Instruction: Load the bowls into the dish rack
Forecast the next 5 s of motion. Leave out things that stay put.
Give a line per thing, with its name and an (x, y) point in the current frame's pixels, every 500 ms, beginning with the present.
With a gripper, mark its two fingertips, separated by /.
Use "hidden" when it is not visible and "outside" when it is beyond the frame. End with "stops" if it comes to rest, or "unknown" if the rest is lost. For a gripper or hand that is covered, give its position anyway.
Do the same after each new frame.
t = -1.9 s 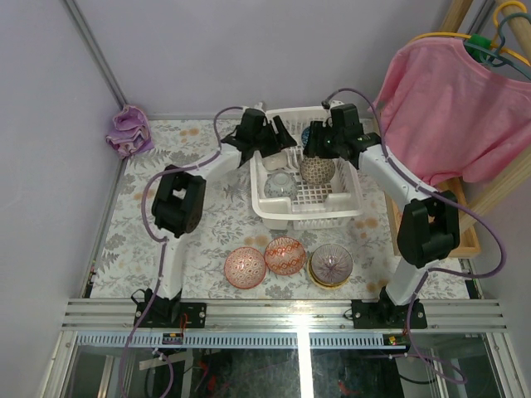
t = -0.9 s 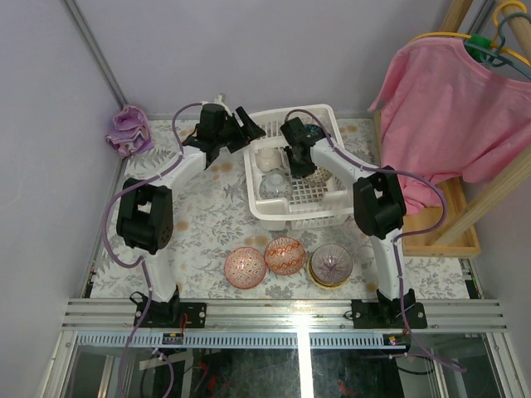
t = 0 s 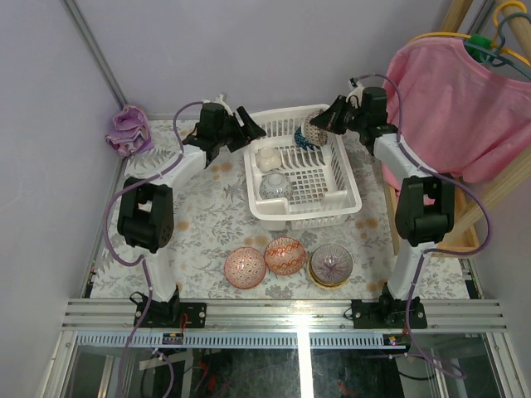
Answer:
brown lattice-patterned bowl: (314, 129) (296, 143) (300, 147) (302, 148) (305, 147) (309, 147) (313, 147) (316, 148) stops
robot's left gripper: (250, 139)/(263, 130) (252, 138)/(265, 129) (259, 141)/(273, 133) (276, 147)/(291, 141) (280, 148)/(292, 142) (290, 147)/(302, 142) (293, 149)/(305, 144) (294, 150)/(306, 145) (288, 167)/(299, 163) (282, 161)/(294, 156) (279, 150)/(291, 145)
robot's right gripper: (310, 121)/(310, 121) (298, 133)/(298, 133) (302, 138)/(302, 138) (301, 139)/(302, 140) (309, 135)/(311, 137) (312, 136)/(315, 138) (322, 136)/(329, 138) (325, 138)/(329, 139) (311, 152)/(317, 153) (309, 143)/(316, 143) (308, 142)/(313, 141)

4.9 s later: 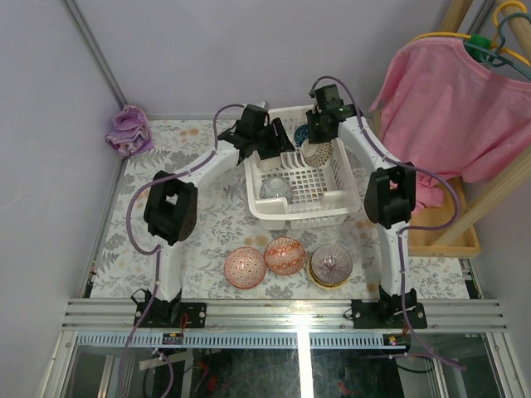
robot's left gripper: (280, 151)/(292, 146) (271, 152)/(283, 146) (248, 144)/(264, 137) (224, 187)/(247, 178) (220, 192)/(243, 182) (233, 182)/(256, 172) (244, 203)/(268, 199) (257, 211)/(269, 210) (251, 211)/(261, 210) (243, 212)/(253, 211) (230, 208)/(244, 206)
robot's right gripper: (308, 142)/(313, 142) (304, 147)/(314, 145) (301, 142)/(317, 141) (308, 236)/(322, 232) (294, 228)/(311, 224) (292, 195)/(307, 194) (311, 261)/(324, 256) (306, 266)/(315, 262) (311, 276)/(317, 273) (313, 271)/(315, 270) (285, 275)/(298, 262)

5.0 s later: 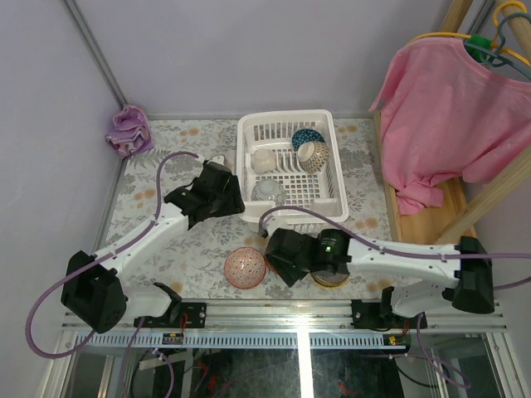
blue zigzag bowl with red patterned interior: (285, 255) (285, 254) (287, 230) (292, 171) (292, 138) (290, 142) (294, 145) (294, 147) stops
robot's left gripper: (229, 208)/(244, 206) (226, 208)/(242, 205) (225, 207)/(241, 204) (224, 193)/(240, 189) (244, 150)/(261, 145) (268, 150)/(282, 144) (272, 148)/(285, 143) stops
robot's right gripper: (283, 276)/(296, 263) (278, 280)/(286, 266) (280, 272)/(280, 271) (268, 205)/(268, 205) (286, 136)/(286, 136) (285, 135)/(285, 135) (291, 138)/(291, 138) (290, 142)/(290, 142) stops

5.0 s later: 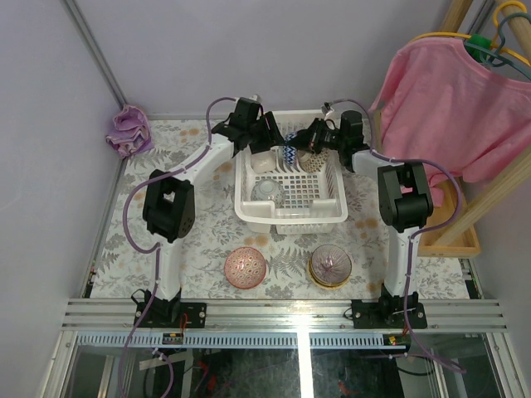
white plastic dish rack: (290, 171) (290, 171) (290, 171) (295, 170) (301, 169) (302, 169) (302, 169) (302, 169) (304, 171) stops
brown lattice-patterned bowl: (313, 157) (313, 157) (313, 157) (319, 157) (325, 158) (327, 158) (327, 158) (327, 158) (329, 160) (331, 162) (334, 163)
blue zigzag bowl with red patterned interior: (291, 149) (290, 149) (292, 150) (296, 149) (303, 149) (312, 147) (317, 147) (319, 147) (322, 148) (326, 149) (329, 149)
small white bowl: (263, 161) (263, 161) (264, 161) (269, 159) (276, 158) (277, 158) (277, 158) (278, 158) (281, 158) (283, 158) (286, 159)
pale grey patterned bowl: (267, 194) (267, 194) (268, 194) (273, 192) (278, 190) (280, 190) (280, 190) (280, 190) (281, 190) stops
robot's left gripper: (271, 145)/(283, 140) (278, 139)/(290, 133) (281, 139)/(293, 134) (282, 140)/(294, 135) (282, 145)/(287, 143) (283, 142)/(288, 140) (293, 139)/(297, 137) (299, 142)/(304, 140) (303, 130)/(308, 128) (311, 138)/(317, 134) (313, 141)/(319, 138)
robot's right gripper: (287, 143)/(287, 143) (287, 144)/(287, 145) (289, 147)/(290, 147) (293, 147)/(294, 147) (299, 144)/(300, 145) (310, 140)/(313, 142) (319, 142)/(325, 145) (321, 151)/(326, 153) (324, 155)/(329, 156) (326, 161)/(330, 161) (323, 167)/(332, 169)

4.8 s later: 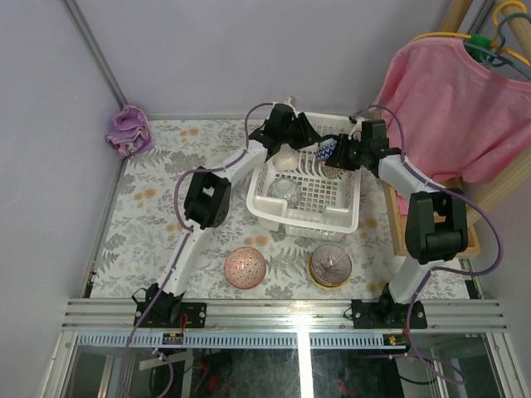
robot's left gripper: (313, 139)/(319, 136) (311, 143)/(317, 140) (273, 125)/(282, 120) (249, 145)/(262, 138) (253, 154)/(265, 148) (254, 159)/(267, 152) (252, 151)/(267, 144) (256, 154)/(271, 147) stops
robot's right gripper: (325, 163)/(332, 165) (324, 159)/(338, 163) (338, 138)/(351, 141) (328, 134)/(340, 136) (309, 144)/(321, 143) (314, 141)/(328, 141) (320, 141)/(334, 141) (317, 139)/(332, 137) (296, 162)/(307, 157) (302, 166)/(320, 165) (314, 159)/(330, 167)

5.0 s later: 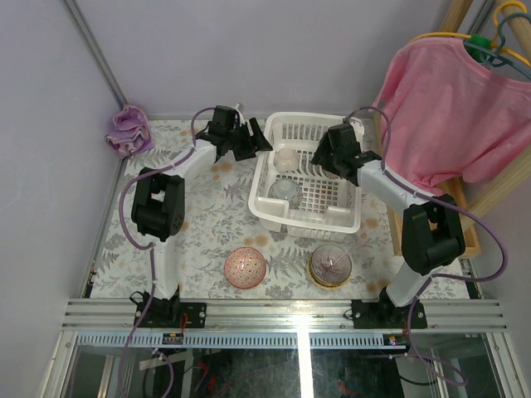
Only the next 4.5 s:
white plastic dish rack: (307, 174) (307, 174) (307, 174) (307, 174) (307, 174) (305, 178) (305, 184) (300, 184) (296, 183) (295, 182)
brown lattice-patterned bowl: hidden hidden (336, 163) (336, 163) (336, 163) (334, 167) (326, 172) (321, 171) stops
blue zigzag bowl with red patterned interior: hidden hidden (329, 148) (329, 148) (330, 148) (328, 150) (318, 154) (311, 153) (294, 156) (291, 161)
small white bowl: (286, 160) (286, 160) (286, 160) (286, 160) (286, 160) (284, 164) (277, 175) (272, 174) (269, 171) (268, 170)
pale grey patterned bowl: (285, 193) (285, 193) (285, 193) (285, 193) (285, 193) (284, 198) (282, 209) (277, 208) (272, 205) (271, 205)
dark blue dotted bowl: hidden hidden hidden (333, 147) (333, 147) (330, 149) (319, 151) (313, 149) hidden hidden
robot's left gripper: (257, 153)/(271, 146) (256, 152)/(269, 144) (256, 152)/(269, 144) (256, 153)/(268, 145) (256, 153)/(269, 145) (256, 153)/(268, 145) (256, 153)/(268, 145) (257, 150)/(262, 147) (255, 145)/(259, 142) (255, 144)/(259, 142)
robot's right gripper: (315, 158)/(331, 166) (321, 151)/(334, 158) (325, 145)/(336, 153) (328, 139)/(336, 147) (327, 139)/(330, 144) (321, 145)/(321, 145) (310, 150)/(310, 150) (301, 152)/(301, 152) (291, 154)/(291, 154) (282, 168)/(282, 168)

